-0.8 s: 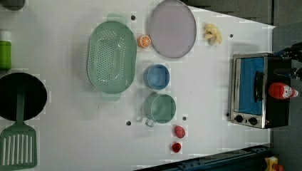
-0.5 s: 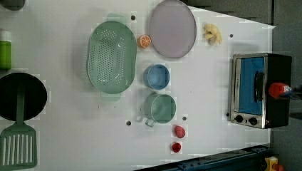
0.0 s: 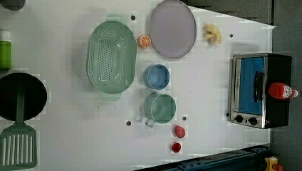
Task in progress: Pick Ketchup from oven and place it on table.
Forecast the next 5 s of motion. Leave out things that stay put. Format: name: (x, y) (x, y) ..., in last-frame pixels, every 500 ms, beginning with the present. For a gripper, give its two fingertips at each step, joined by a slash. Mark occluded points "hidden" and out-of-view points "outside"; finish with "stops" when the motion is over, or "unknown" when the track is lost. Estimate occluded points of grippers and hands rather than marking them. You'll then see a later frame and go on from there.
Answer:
red ketchup bottle: (282, 91) (282, 91) (282, 92) (282, 92) (284, 91) (274, 66) (229, 64) (214, 79) (208, 82) (201, 83) (199, 84)
black robot gripper: outside outside outside (288, 81)/(289, 103) (285, 82)/(287, 98) (269, 59)/(276, 77) (218, 61)/(233, 75) (204, 77)/(220, 88) (199, 78)/(212, 91) (202, 77)/(213, 92) (264, 51)/(271, 74)

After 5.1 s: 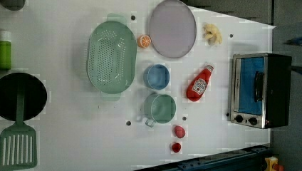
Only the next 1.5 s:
black robot gripper: (284, 43)/(290, 68) (281, 53)/(290, 77) (279, 63)/(289, 86) (276, 72)/(288, 94)

